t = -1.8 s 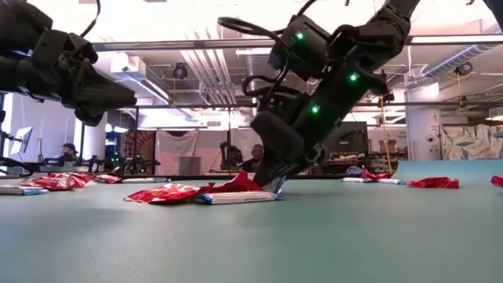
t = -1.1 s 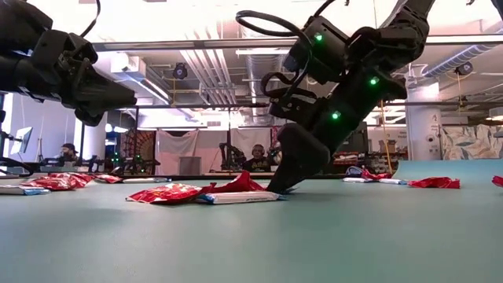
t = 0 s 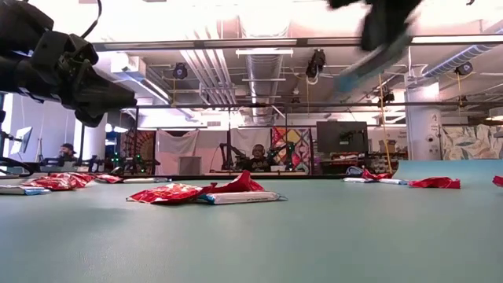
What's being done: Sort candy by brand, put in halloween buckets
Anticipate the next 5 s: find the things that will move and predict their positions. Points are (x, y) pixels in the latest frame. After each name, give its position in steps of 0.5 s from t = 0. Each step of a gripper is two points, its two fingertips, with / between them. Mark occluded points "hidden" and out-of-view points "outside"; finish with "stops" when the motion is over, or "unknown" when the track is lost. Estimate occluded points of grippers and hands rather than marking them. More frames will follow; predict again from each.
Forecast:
blue and white candy bar: (240, 197) (240, 197) (240, 197) (240, 197) (240, 197) (240, 197) (251, 198) (266, 198) (272, 198) stops
red candy packet: (236, 185) (236, 185) (236, 185) (236, 185) (236, 185) (236, 185) (233, 185) (229, 185) stops
robot's right gripper: (398, 52)/(395, 62) outside outside outside (332, 87)/(319, 104) (275, 175)/(264, 179) (248, 175)/(239, 175) (266, 209)/(254, 208) (275, 173)/(258, 174) (277, 194)/(252, 192) (302, 277)/(272, 268)

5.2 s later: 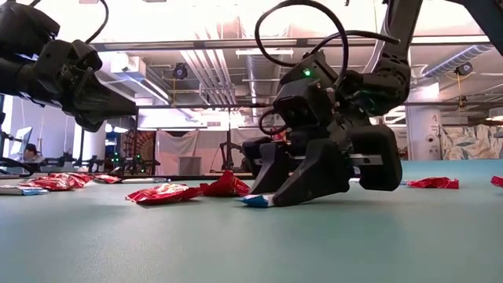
blue and white candy bar: (271, 199) (269, 199) (267, 199) (265, 200) (354, 58) hidden hidden hidden hidden hidden hidden
robot's right gripper: outside outside outside (278, 235)/(264, 232) (365, 66)/(347, 76) outside outside outside (365, 131)/(389, 134) (353, 168)/(373, 171) (363, 176)/(381, 178)

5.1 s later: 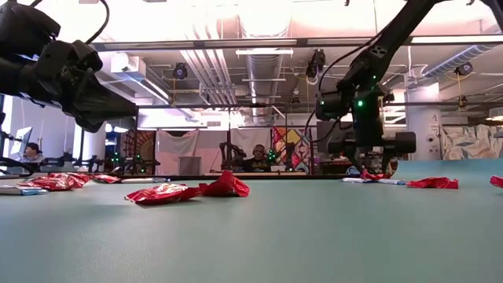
blue and white candy bar: (358, 180) (338, 182) (318, 184) (302, 186) (302, 186) (301, 186) (301, 186) (303, 173) (329, 77) hidden hidden
blue and white candy bar: (392, 182) (389, 182) (387, 182) (384, 182) stops
robot's right gripper: (362, 178)/(381, 179) (359, 188)/(378, 189) (324, 188)/(346, 192) (280, 160)/(296, 163) (278, 154)/(290, 157) (291, 188)/(301, 188) (298, 226)/(303, 224) (290, 196)/(294, 194) (306, 93)/(308, 96) outside outside

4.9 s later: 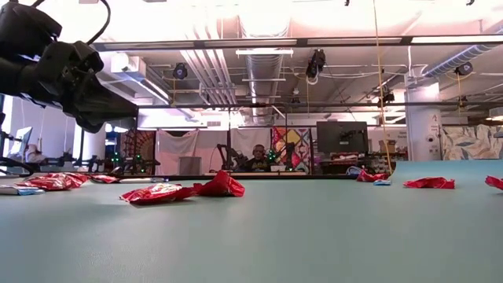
blue and white candy bar: (382, 182) (382, 182) (382, 182) (382, 182) (382, 182) (370, 182) (366, 182) (346, 184) (328, 187) (326, 187) (324, 188)
robot's right gripper: outside outside outside (386, 109)/(410, 111) (368, 165)/(395, 169) (362, 191)/(385, 194) (363, 195)/(375, 196) (336, 196)/(346, 199) (310, 197)/(326, 200) (310, 216)/(328, 214) (313, 234)/(327, 229)

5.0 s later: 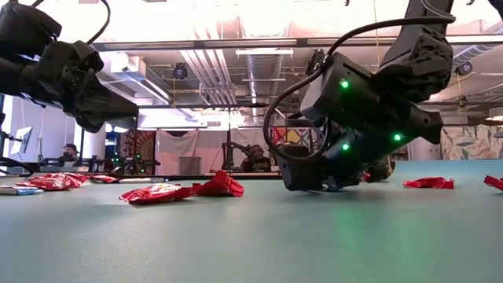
blue and white candy bar: (324, 188) (324, 175) (385, 57) hidden hidden hidden hidden hidden hidden hidden hidden
robot's left gripper: (137, 113)/(136, 109) (137, 113)/(136, 109) (137, 113)/(136, 109) (137, 113)/(136, 109) (137, 113)/(136, 109) (138, 111)/(137, 106) (147, 87)/(147, 79) (134, 119)/(142, 114) (132, 154)/(140, 154) (151, 156)/(154, 158) (150, 164)/(153, 169)
robot's right gripper: (313, 234)/(327, 229) (301, 184)/(308, 183) (370, 72)/(374, 83) outside outside outside (501, 8)/outside (344, 66)/(355, 78) outside/(290, 4) outside/(335, 6) (357, 39)/(359, 46)

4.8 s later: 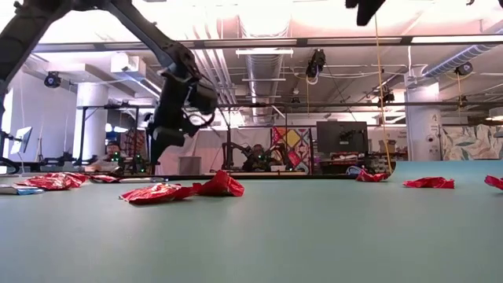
blue and white candy bar: (145, 180) (145, 180) (145, 180) (145, 180) (145, 180) (145, 180) (147, 179) (151, 181) (152, 182) (152, 182) (157, 182)
robot's left gripper: (149, 159)/(151, 163) (160, 168)/(164, 172) (168, 160)/(173, 160) (165, 160)/(168, 159) (168, 170)/(168, 170) (150, 176)/(150, 176) (151, 183)/(151, 183) (172, 171)/(172, 171) (159, 168)/(159, 168) (150, 173)/(150, 173) (146, 180)/(146, 180)
robot's right gripper: (355, 23)/(363, 36) (348, 55)/(347, 56) (350, 50)/(350, 51) (354, 47)/(356, 49) (351, 64)/(353, 65) (349, 75)/(351, 76) (344, 77)/(346, 78) (344, 77)/(345, 77) (355, 79)/(355, 79) (341, 85)/(342, 84) (344, 87)/(345, 87)

